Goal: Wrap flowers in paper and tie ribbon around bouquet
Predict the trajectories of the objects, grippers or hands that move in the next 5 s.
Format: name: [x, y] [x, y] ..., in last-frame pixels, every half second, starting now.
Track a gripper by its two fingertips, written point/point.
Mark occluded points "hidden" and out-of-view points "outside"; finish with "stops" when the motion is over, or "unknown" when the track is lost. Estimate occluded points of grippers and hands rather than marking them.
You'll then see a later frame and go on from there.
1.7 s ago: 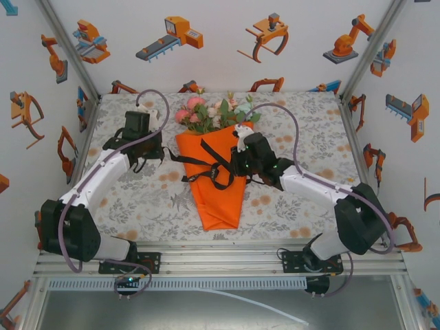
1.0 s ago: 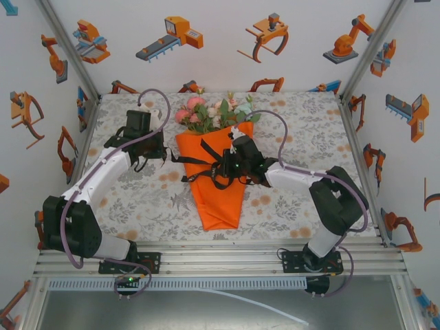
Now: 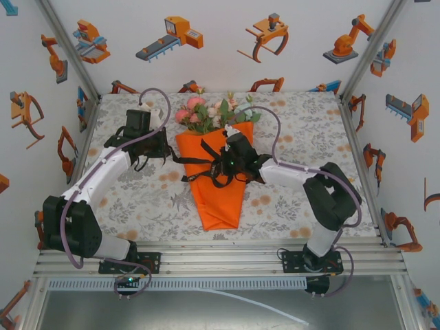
black ribbon: [208, 166] [206, 168] [204, 171] [203, 172] [201, 171] [197, 170] [195, 171] [193, 172] [192, 173] [190, 173] [195, 174]
robot's left gripper: [163, 141]/[169, 141] [180, 137]/[192, 139] [203, 133]/[215, 137] [213, 148]/[223, 153] [215, 145]/[216, 145] [181, 122]/[182, 122] [139, 139]/[141, 139] [137, 138]/[141, 137] [140, 138]/[144, 137] [140, 138]/[149, 137] [182, 151]/[194, 153]
robot's right gripper: [219, 159]/[219, 159] [229, 161]/[229, 161] [234, 163]/[234, 163] [233, 162]/[233, 162] [233, 162]/[233, 162] [235, 162]/[235, 162] [242, 167]/[242, 167] [245, 167]/[255, 166] [229, 170]/[235, 165] [228, 168]/[229, 168] [234, 163]/[234, 163]

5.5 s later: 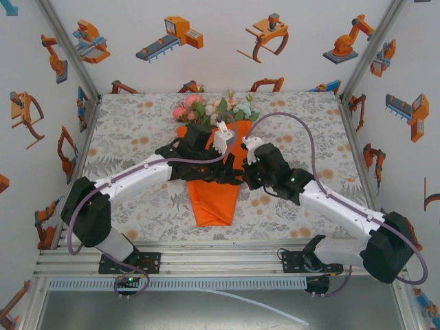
robot's left gripper: [231, 161]/[239, 169] [242, 159]/[246, 166] [238, 165]/[242, 172] [231, 169]/[236, 174] [231, 173]/[231, 173] [219, 157]/[219, 157] [212, 158]/[212, 158] stops
robot's right gripper: [242, 168]/[242, 168] [242, 166]/[242, 166] [241, 166]/[241, 166] [234, 178]/[240, 176] [232, 179]/[237, 177] [243, 165]/[243, 165] [254, 158]/[258, 157] [230, 168]/[239, 162] [219, 175]/[226, 168] [215, 172]/[222, 165] [216, 170]/[218, 169]

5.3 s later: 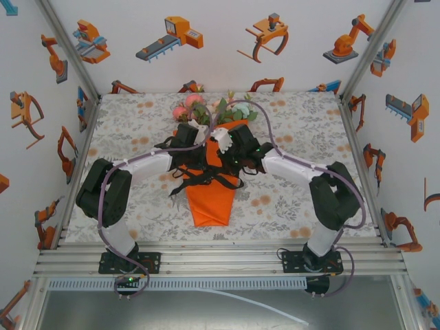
black ribbon: [207, 177] [213, 175] [218, 176] [221, 177] [224, 177] [224, 175] [222, 173] [219, 169] [216, 168] [220, 174] [223, 175]
robot's left gripper: [209, 157]/[209, 157] [208, 158]/[208, 158] [201, 156]/[210, 157] [168, 152]/[180, 157] [171, 158]/[183, 167] [177, 156]/[186, 168] [186, 158]/[186, 158] [163, 148]/[163, 148] [119, 172]/[119, 172] [125, 168]/[137, 158] [181, 149]/[198, 166]
robot's right gripper: [219, 161]/[219, 161] [249, 153]/[249, 153] [281, 150]/[294, 154] [235, 178]/[242, 167] [239, 174]/[239, 174] [236, 164]/[236, 164] [236, 163]/[236, 163] [260, 152]/[260, 152] [297, 163]/[297, 163] [299, 150]/[313, 159] [243, 173]/[253, 161]

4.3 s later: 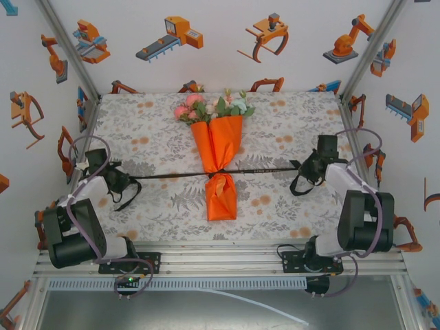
black ribbon: [218, 174] [223, 175] [223, 175] [223, 174] [223, 172] [223, 170] [223, 174] [223, 174] [224, 173] [227, 169] [229, 166]
robot's left gripper: [118, 177]/[118, 177] [164, 140]/[186, 146] [188, 163]/[199, 182] [205, 165]/[210, 172] [212, 173]/[212, 173] [206, 162]/[206, 162] [184, 144]/[195, 153] [138, 144]/[156, 151] [125, 155]/[141, 159] [130, 158]/[144, 156] [142, 154]/[142, 154]
robot's right gripper: [309, 166]/[309, 166] [260, 152]/[276, 147] [246, 172]/[246, 172] [238, 160]/[238, 160] [239, 157]/[239, 157] [267, 155]/[267, 155] [274, 143]/[284, 141] [276, 162]/[285, 160] [279, 159]/[279, 159] [277, 152]/[277, 152] [278, 150]/[278, 150]

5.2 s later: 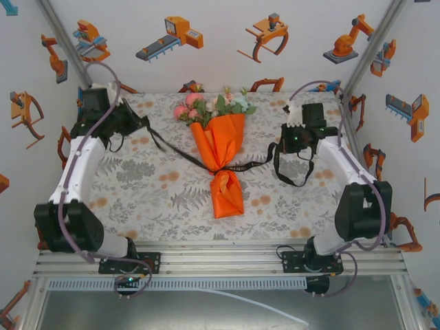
flower bouquet in orange paper: [220, 146] [213, 147] [213, 147] [213, 147] [213, 147] [208, 145] [215, 148] stops
black ribbon: [230, 164] [222, 166] [221, 170] [221, 170] [223, 168] [220, 162] [202, 165] [200, 168] stops
robot's left gripper: [140, 114]/[140, 114] [139, 129]/[147, 125] [178, 151]/[187, 158] [181, 169]/[187, 175] [182, 156]/[182, 156] [205, 143]/[205, 143] [208, 151]/[208, 151] [208, 148]/[208, 148] [210, 145]/[210, 145] [189, 133]/[198, 136] [162, 150]/[169, 148]
robot's right gripper: [278, 140]/[278, 140] [267, 133]/[267, 133] [266, 135]/[266, 135] [266, 139]/[266, 139] [269, 137]/[269, 137] [238, 120]/[238, 120] [188, 108]/[198, 111] [219, 155]/[226, 151] [204, 152]/[210, 149] [207, 149]/[207, 149] [207, 150]/[207, 150]

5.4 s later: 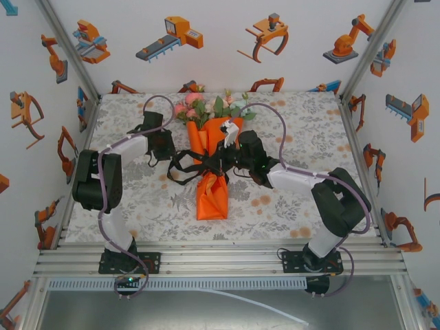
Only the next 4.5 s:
black ribbon: [197, 167] [196, 166] [196, 165] [197, 168] [199, 172] [199, 174] [196, 175] stops
robot's left gripper: [167, 148]/[175, 146] [175, 142]/[175, 142] [165, 129]/[165, 129] [171, 175]/[171, 175] [196, 177]/[202, 169] [178, 158]/[189, 152] [193, 147]/[198, 145] [194, 146]/[194, 146] [189, 146]/[189, 146] [193, 145]/[193, 145]
robot's right gripper: [207, 152]/[207, 152] [207, 151]/[207, 151] [207, 152]/[207, 152] [207, 152]/[207, 152] [207, 152]/[207, 152] [207, 153]/[207, 153] [200, 156]/[200, 156] [193, 164]/[198, 161] [171, 204]/[176, 195] [163, 197]/[169, 187]

